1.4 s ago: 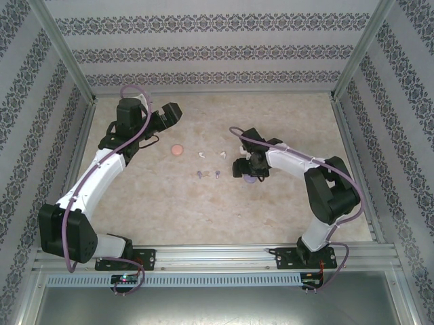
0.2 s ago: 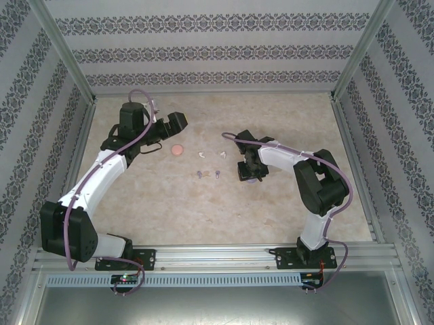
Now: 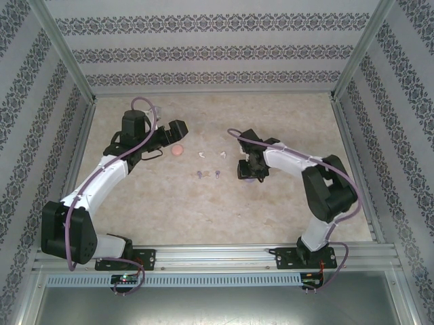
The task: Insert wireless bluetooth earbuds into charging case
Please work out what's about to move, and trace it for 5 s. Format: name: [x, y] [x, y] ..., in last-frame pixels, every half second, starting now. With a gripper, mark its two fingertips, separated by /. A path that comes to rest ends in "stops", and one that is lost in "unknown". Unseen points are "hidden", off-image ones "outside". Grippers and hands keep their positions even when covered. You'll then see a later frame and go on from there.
purple charging case: [250, 177] [245, 162] [240, 146] [235, 134] [233, 133] [232, 132] [231, 132] [228, 133] [226, 136] [227, 140] [228, 140]
robot's left gripper: [172, 135]/[188, 128] [203, 139]/[216, 139] [223, 142]/[232, 146] [227, 141]/[234, 144] [229, 134]/[235, 136] [232, 133]/[236, 134] [234, 133]/[236, 134] [223, 129]/[224, 130] [225, 139]/[226, 140] [227, 143]/[228, 144] [227, 142]/[227, 143]
robot's right gripper: [243, 174]/[253, 174] [242, 133]/[248, 141] [239, 128]/[241, 137] [237, 125]/[238, 135] [236, 125]/[237, 135] [234, 124]/[235, 134] [234, 121]/[236, 136] [262, 125]/[270, 138] [242, 143]/[254, 143] [229, 138]/[239, 137] [242, 140]/[251, 141]

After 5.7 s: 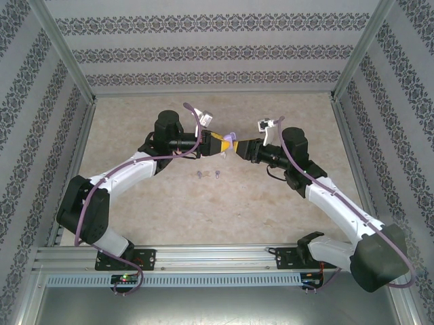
purple charging case: [229, 140] [230, 139] [231, 137] [239, 134] [237, 141] [232, 142] [229, 142] [229, 142] [211, 130] [194, 117] [175, 108]
robot's left gripper: [229, 143]/[230, 145] [230, 143]/[230, 145] [230, 140]/[232, 144] [227, 125]/[232, 135] [226, 144]/[230, 152] [228, 143]/[231, 151] [228, 147]/[230, 152] [229, 149]/[230, 151] [219, 142]/[220, 144] [198, 120]/[200, 122] [176, 111]/[179, 112]
robot's right gripper: [234, 141]/[239, 140] [234, 138]/[237, 138] [236, 137]/[236, 137] [246, 132]/[246, 132] [246, 137]/[246, 137] [235, 139]/[235, 139] [235, 140]/[235, 140] [235, 140]/[235, 140] [243, 133]/[256, 128] [226, 152]/[239, 155] [196, 161]/[207, 162]

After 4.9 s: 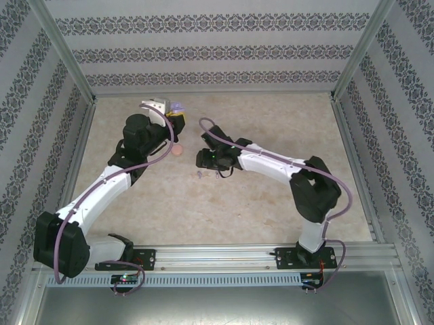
purple charging case: [176, 108] [170, 106] [166, 105] [165, 106] [165, 107] [165, 107] [173, 112] [197, 124] [221, 129] [230, 126] [232, 124]
purple earbud: [199, 175] hidden hidden hidden hidden hidden hidden hidden [229, 124] [230, 124] [232, 124]
robot's left gripper: [180, 112]/[183, 113] [170, 108]/[174, 109] [169, 108]/[173, 109] [169, 109]/[172, 110] [169, 109]/[172, 110] [169, 110]/[172, 111] [175, 112]/[178, 113] [198, 130]/[200, 133] [230, 133]/[231, 136] [234, 127]/[235, 131] [239, 129]/[239, 133]
robot's right gripper: [200, 159]/[211, 161] [196, 166]/[205, 166] [195, 168]/[202, 168] [197, 169]/[202, 169] [198, 170]/[200, 170] [202, 166]/[203, 166] [224, 135]/[225, 135] [234, 108]/[235, 108] [230, 115]/[231, 114] [236, 112]/[237, 111] [239, 114]/[239, 113]

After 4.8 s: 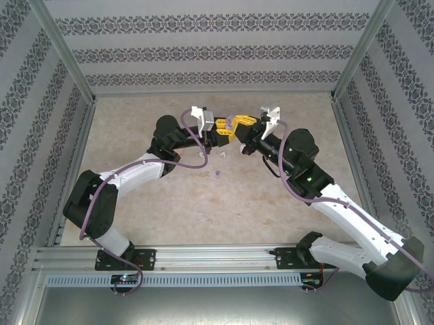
purple charging case: [231, 124] [234, 124] [235, 124] [236, 123] [237, 122] [237, 117] [237, 113] [236, 117] [236, 121] [235, 125] [217, 120]
purple earbud: [231, 124] [234, 125] [234, 125] [235, 125] [235, 124] [235, 120] [235, 116] [234, 119] [233, 123] [232, 127] [214, 122]
robot's left gripper: [237, 127]/[237, 131] [239, 128]/[240, 132] [241, 129]/[241, 134] [241, 127]/[242, 132] [241, 126]/[242, 130] [240, 118]/[241, 122] [240, 117]/[242, 121] [239, 125]/[240, 129] [238, 127]/[240, 131] [237, 127]/[239, 131] [229, 127]/[231, 130]
robot's right gripper: [236, 115]/[237, 115] [241, 115]/[241, 115] [241, 115]/[242, 114] [242, 116]/[242, 116] [240, 118]/[240, 118] [235, 123]/[247, 118] [250, 125]/[266, 120] [256, 114]/[256, 114] [248, 121]/[248, 121] [237, 121]/[237, 121] [247, 120]/[247, 120]

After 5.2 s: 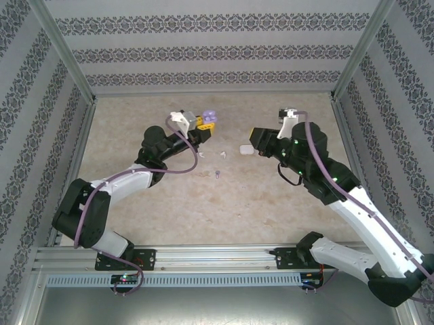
purple charging case: [210, 118] [198, 115] [186, 112] [178, 110] [178, 110] [178, 110] [185, 113] [193, 116] [201, 120] [216, 125] [224, 128]
purple earbud: [207, 120] [195, 117] [184, 114] [177, 112] [177, 112] [177, 112] [183, 115] [191, 119] [199, 123] [213, 127] [222, 130]
robot's left gripper: [211, 120]/[214, 123] [190, 113]/[193, 116] [183, 112]/[186, 114] [182, 111]/[185, 114] [182, 111]/[186, 114] [182, 111]/[186, 114] [183, 112]/[186, 114] [188, 114]/[191, 117] [205, 123]/[207, 127] [224, 135]/[225, 139] [228, 130]/[229, 135]
robot's right gripper: [252, 127]/[258, 127] [222, 159]/[238, 161] [213, 165]/[224, 166] [212, 169]/[222, 169] [215, 169]/[222, 170] [216, 170]/[220, 170] [218, 167]/[222, 167] [225, 142]/[230, 142] [233, 113]/[238, 113] [241, 108]/[246, 107] [235, 114]/[240, 113]

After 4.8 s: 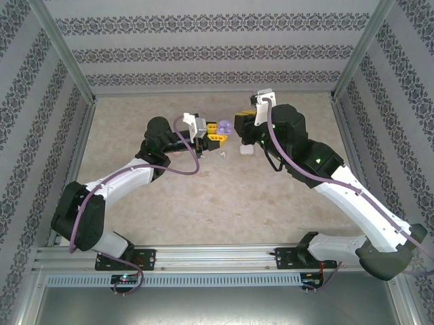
robot's right gripper: [238, 111]/[243, 110] [230, 115]/[235, 114] [228, 117]/[233, 116] [228, 118]/[233, 118] [230, 118]/[234, 117] [227, 119]/[231, 118] [230, 124]/[233, 123] [236, 122]/[240, 122] [231, 119]/[234, 118] stops

